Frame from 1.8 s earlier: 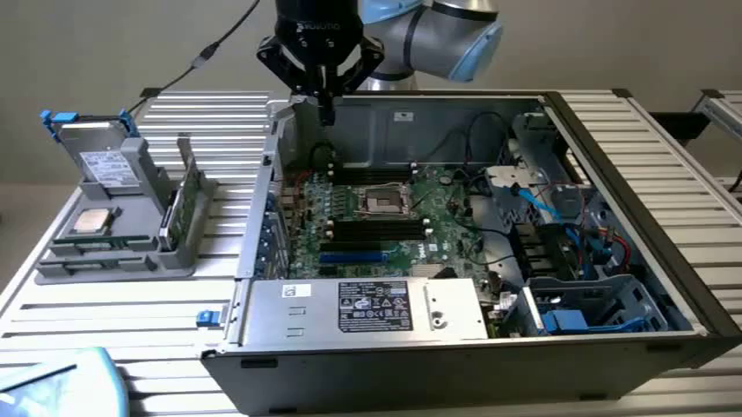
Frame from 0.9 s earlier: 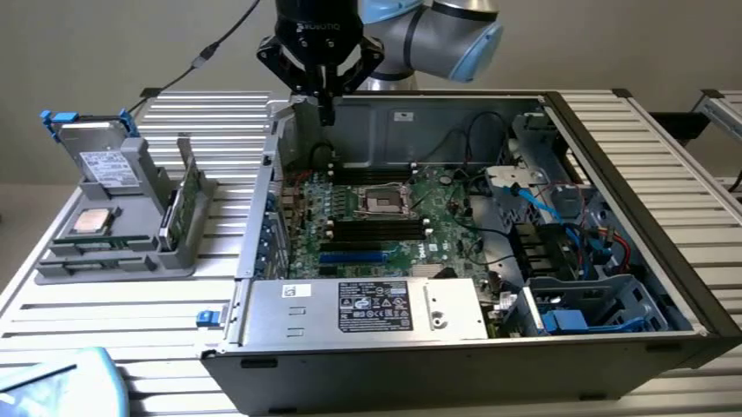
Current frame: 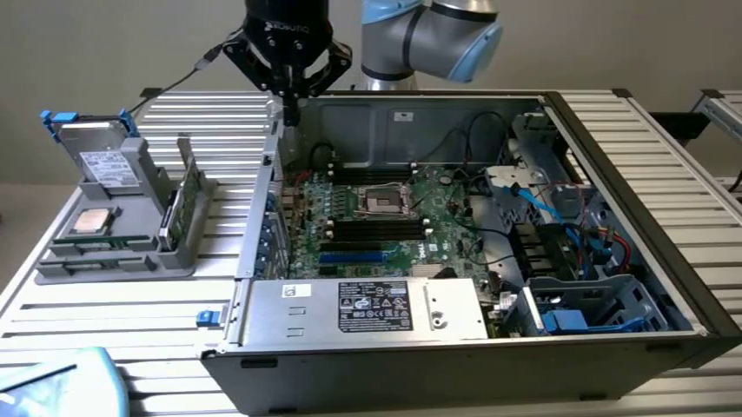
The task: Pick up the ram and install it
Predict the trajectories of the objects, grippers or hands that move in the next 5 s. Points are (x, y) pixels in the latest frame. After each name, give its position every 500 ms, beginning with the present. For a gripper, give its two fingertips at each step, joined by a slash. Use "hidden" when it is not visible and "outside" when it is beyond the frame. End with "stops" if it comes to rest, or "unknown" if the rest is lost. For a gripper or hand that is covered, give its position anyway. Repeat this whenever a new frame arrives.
gripper: (294, 121)/(294, 121) (275, 123)/(275, 123) (256, 126)/(256, 126) (239, 130)/(238, 130) (221, 134)/(221, 134) (204, 138)/(203, 138) (186, 141)/(186, 141) (168, 145)/(168, 145) (151, 151)/(151, 151) (136, 157)/(136, 157) (124, 162)/(123, 162)

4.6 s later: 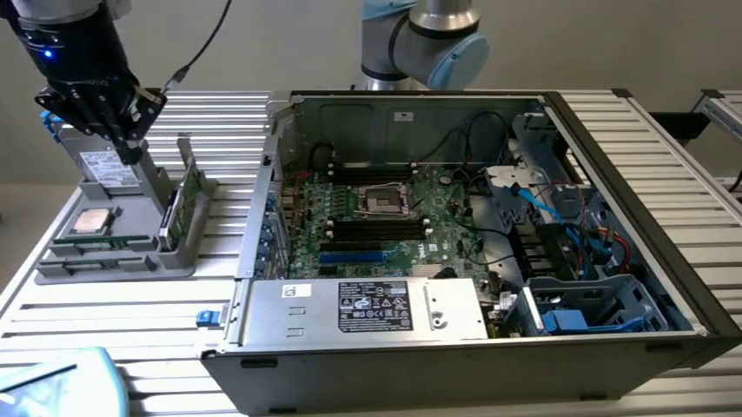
gripper: (134, 158)/(134, 158) (121, 163)/(121, 163) (116, 166)/(116, 166) (110, 169)/(109, 169) (104, 173)/(104, 173) (99, 179)/(99, 179) (91, 183)/(91, 183) (83, 187)/(83, 187) (74, 190)/(74, 190) (66, 194)/(66, 194) (61, 195)/(61, 195)

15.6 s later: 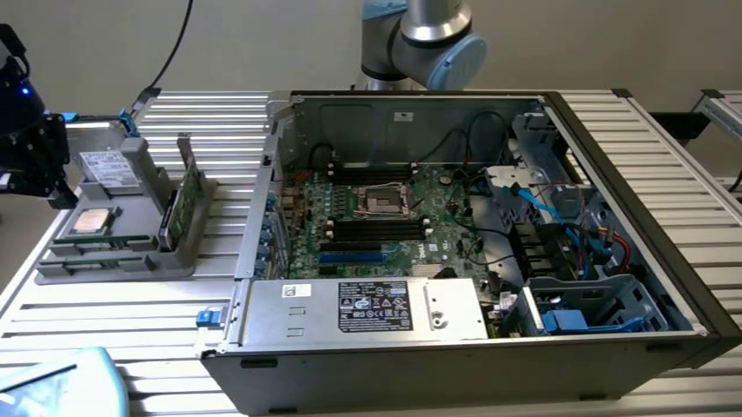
gripper: (66, 204)/(66, 204) (66, 204)/(66, 204) (69, 198)/(63, 211) (71, 201)/(65, 214) (74, 206)/(68, 219) (77, 211)/(71, 224) (80, 217)/(74, 229) (83, 222)/(77, 235) (86, 227)/(81, 240) (89, 232)/(84, 244) (92, 236)/(88, 249)

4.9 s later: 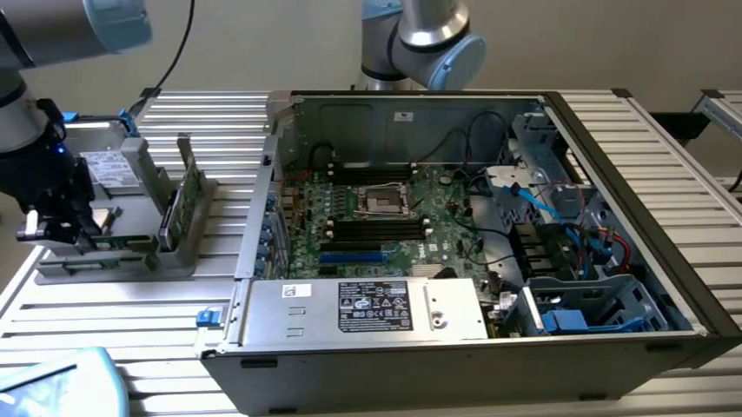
gripper: (92, 235)/(87, 248) (95, 240)/(90, 252) (96, 246)/(92, 258) (99, 251)/(95, 263) (102, 255)/(98, 267) (105, 257)/(102, 270) (105, 258)/(102, 270) (108, 258)/(104, 270) stops

